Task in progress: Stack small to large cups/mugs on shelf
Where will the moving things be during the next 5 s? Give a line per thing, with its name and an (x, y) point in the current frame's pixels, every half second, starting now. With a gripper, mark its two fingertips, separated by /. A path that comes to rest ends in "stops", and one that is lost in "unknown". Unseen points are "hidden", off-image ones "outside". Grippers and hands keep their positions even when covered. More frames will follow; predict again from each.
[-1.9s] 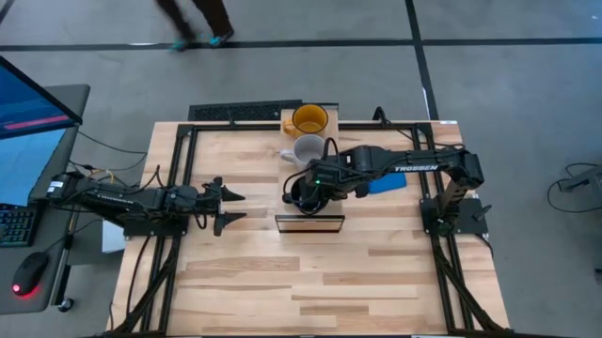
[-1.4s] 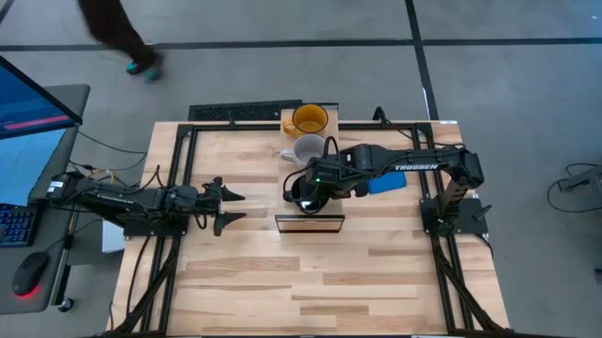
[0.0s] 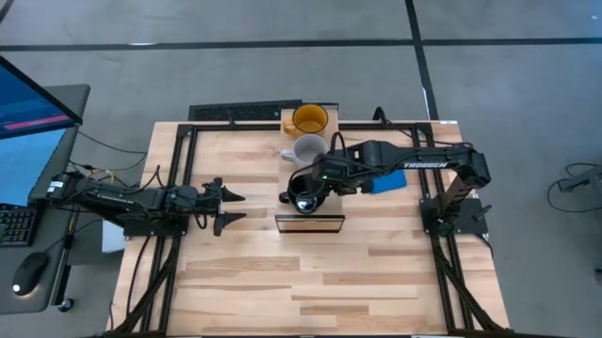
robot's left gripper: (246, 200)/(247, 214) (246, 200)/(247, 214) (246, 200)/(247, 214) (246, 199)/(247, 214) (248, 192)/(248, 207) (246, 186)/(247, 201) (244, 180)/(247, 194) (240, 172)/(246, 185) (244, 180)/(247, 194) (247, 183)/(247, 198) (243, 166)/(245, 181)
robot's right gripper: (320, 192)/(334, 191) (316, 191)/(331, 190) (320, 182)/(335, 181) (320, 163)/(333, 155) (326, 144)/(337, 130) (334, 151)/(340, 136) (352, 177)/(355, 164) (365, 187)/(366, 174) (372, 194)/(371, 180) (372, 190)/(371, 177) (375, 179)/(375, 166)

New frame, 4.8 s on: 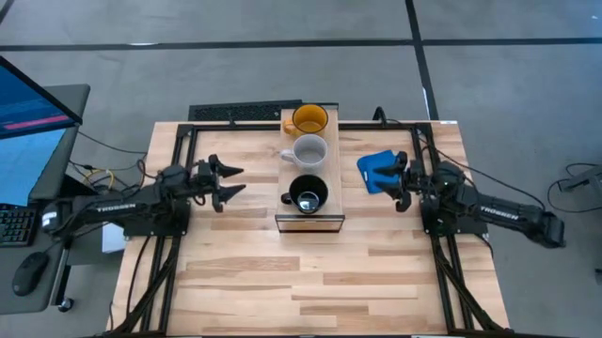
robot's left gripper: (245, 172)/(247, 186) (235, 161)/(236, 175) (229, 165)/(231, 178) stops
robot's right gripper: (374, 182)/(373, 170) (378, 175)/(378, 163) (381, 177)/(381, 165) (382, 179)/(382, 167) (382, 170)/(384, 159) stops

